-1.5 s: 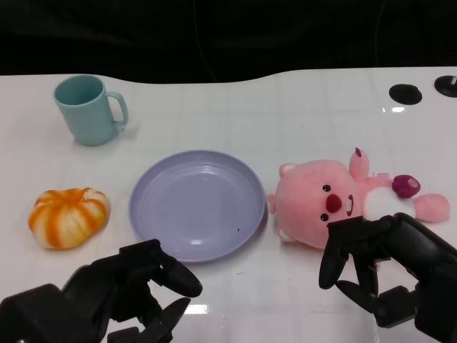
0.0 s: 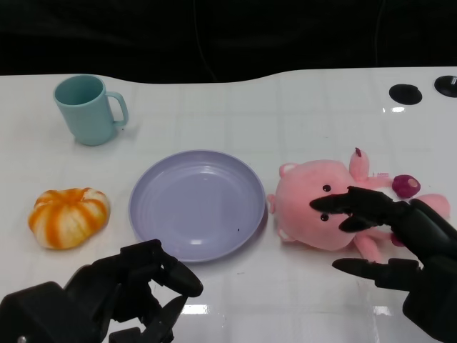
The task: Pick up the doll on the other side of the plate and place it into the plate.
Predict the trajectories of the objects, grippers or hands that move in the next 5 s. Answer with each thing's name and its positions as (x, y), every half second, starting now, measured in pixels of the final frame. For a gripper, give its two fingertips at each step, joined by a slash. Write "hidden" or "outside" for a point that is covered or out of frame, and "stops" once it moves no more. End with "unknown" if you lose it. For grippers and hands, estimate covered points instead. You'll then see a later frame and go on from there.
pink plush doll: (348, 205) (348, 205) (348, 205) (347, 204) (344, 200) (342, 191) (338, 192) (333, 194) (329, 181) (296, 173) (262, 181)
left gripper: (186, 296)/(201, 292) (191, 297)/(206, 293) (196, 300)/(211, 295) (196, 302)/(210, 297) (196, 304)/(209, 299) (196, 307)/(209, 302) (197, 310)/(211, 305) (195, 310)/(210, 306) (195, 310)/(209, 305) (200, 315)/(214, 309) (206, 316)/(219, 310)
right gripper: (333, 264)/(310, 204) (348, 255)/(336, 165) (358, 246)/(347, 165) (356, 232)/(346, 170) (348, 224)/(338, 165) (341, 211)/(330, 156) (340, 213)/(323, 156) (338, 212)/(318, 157) (337, 198)/(325, 147) (309, 192)/(294, 139) (278, 193)/(256, 141)

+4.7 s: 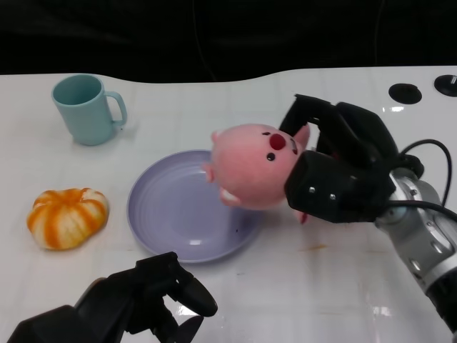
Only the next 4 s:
pink plush doll: (282, 171) (249, 187) (216, 204) (204, 206) (205, 197) stops
left gripper: (202, 317)/(216, 312) (208, 315)/(221, 310) (214, 314)/(226, 308) (211, 311)/(223, 306) (202, 309)/(216, 304) (200, 312)/(216, 307) (195, 309)/(212, 305) (189, 306)/(207, 302) (184, 304)/(202, 299)
right gripper: (297, 190)/(280, 136) (265, 196)/(240, 144) (233, 201)/(201, 151) (214, 200)/(181, 145) (202, 195)/(174, 130) (268, 188)/(242, 156) (298, 216)/(277, 198) (329, 243)/(312, 240) (360, 271)/(346, 282)

